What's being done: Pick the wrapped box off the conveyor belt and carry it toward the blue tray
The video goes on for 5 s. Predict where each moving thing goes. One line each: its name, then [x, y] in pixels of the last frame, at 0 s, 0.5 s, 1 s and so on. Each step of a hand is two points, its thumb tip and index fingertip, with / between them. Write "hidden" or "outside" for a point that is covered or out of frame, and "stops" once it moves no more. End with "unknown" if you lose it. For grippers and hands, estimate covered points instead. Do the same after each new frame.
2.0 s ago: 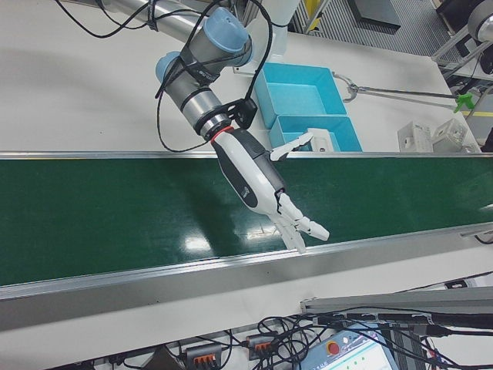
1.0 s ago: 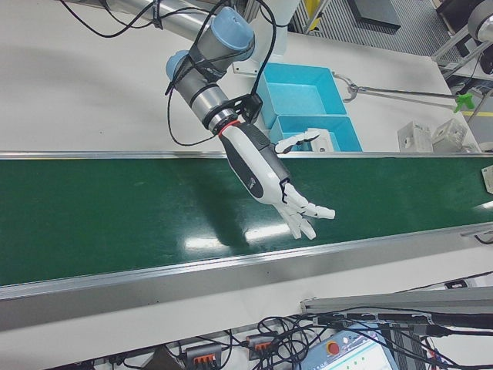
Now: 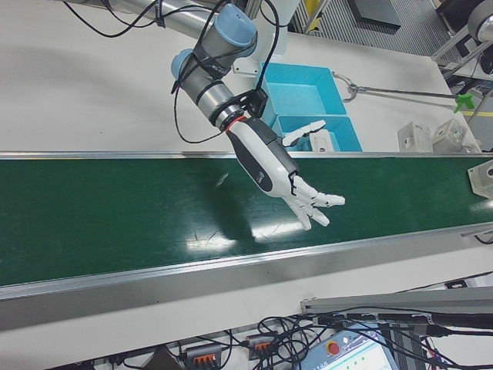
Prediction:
plastic-wrapped white box: [491, 175] [490, 175] [487, 175] [480, 175] [473, 174] [466, 174] [459, 175] [451, 175] [442, 175] [433, 176] [424, 176]
white five-fingered robot hand: [324, 123]/[344, 200] [325, 121]/[345, 199] [325, 120]/[346, 198] [325, 120]/[346, 197] [326, 119]/[346, 195] [327, 120]/[348, 195] [328, 121]/[350, 195] [331, 124]/[351, 194] [334, 127]/[354, 192] [338, 131]/[356, 191] [343, 134]/[360, 193]

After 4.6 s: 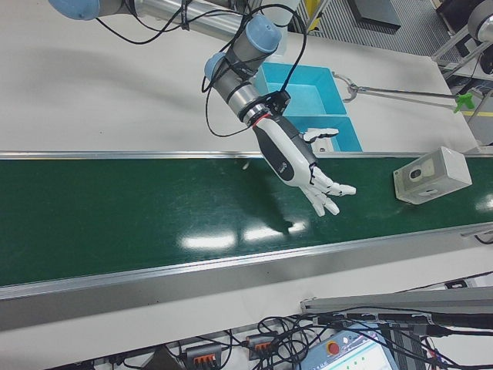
plastic-wrapped white box: [432, 176] [422, 176] [412, 176] [402, 177] [391, 177] [380, 176] [368, 175] [359, 173] [355, 168] [368, 142] [374, 117]
white five-fingered robot hand: [338, 132]/[356, 190] [343, 135]/[360, 193] [348, 138]/[365, 196] [353, 141]/[368, 198] [352, 142]/[369, 200] [353, 143]/[369, 200] [353, 143]/[370, 200] [352, 145]/[368, 197] [347, 148]/[364, 187] [355, 126]/[372, 164] [359, 104]/[377, 142]

